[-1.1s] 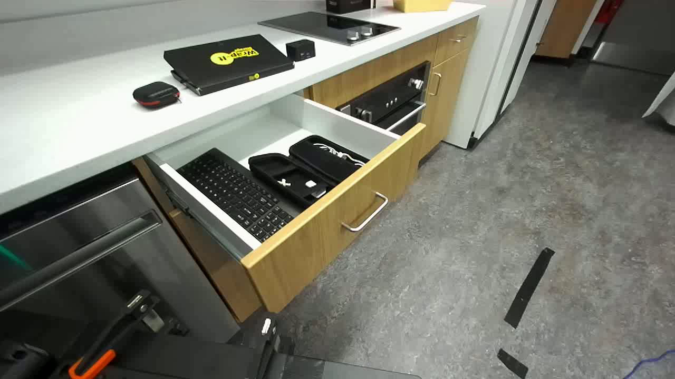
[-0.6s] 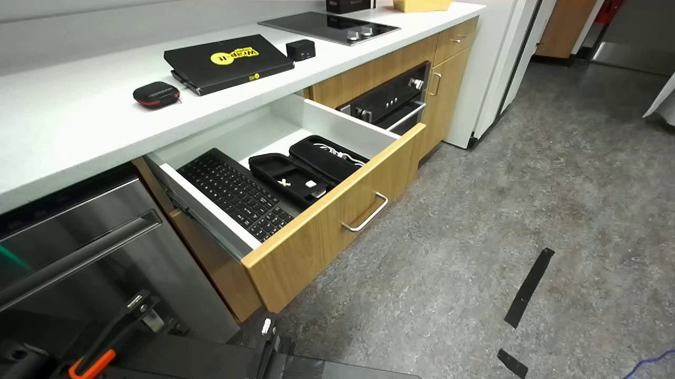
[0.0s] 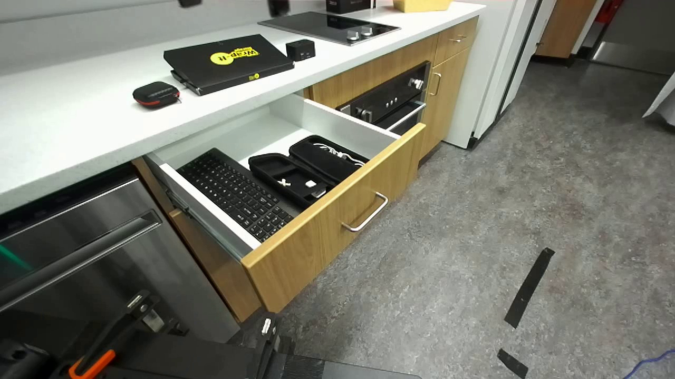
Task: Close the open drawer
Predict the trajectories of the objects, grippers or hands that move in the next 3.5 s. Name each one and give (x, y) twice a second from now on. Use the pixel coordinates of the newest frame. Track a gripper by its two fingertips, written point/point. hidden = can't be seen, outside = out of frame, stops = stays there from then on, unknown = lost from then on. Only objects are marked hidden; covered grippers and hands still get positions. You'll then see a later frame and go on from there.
wooden drawer with metal handle: (295, 195) (295, 195) (295, 195) (293, 194) (283, 189) (272, 183) (244, 168) (229, 158)
black keyboard: (236, 196) (236, 196) (236, 196) (234, 194) (225, 188) (214, 180) (191, 160) hidden
black zip case with white cables: (309, 171) (309, 171) (309, 171) (307, 169) (297, 164) (286, 158) (256, 139) hidden
robot gripper: (191, 6)/(280, 15) (261, 52)/(337, 67) (317, 77)/(380, 89) (397, 143)/(446, 162) (386, 161)/(424, 180) (374, 175)/(401, 196) (330, 160)/(353, 177) (295, 151)/(319, 168)

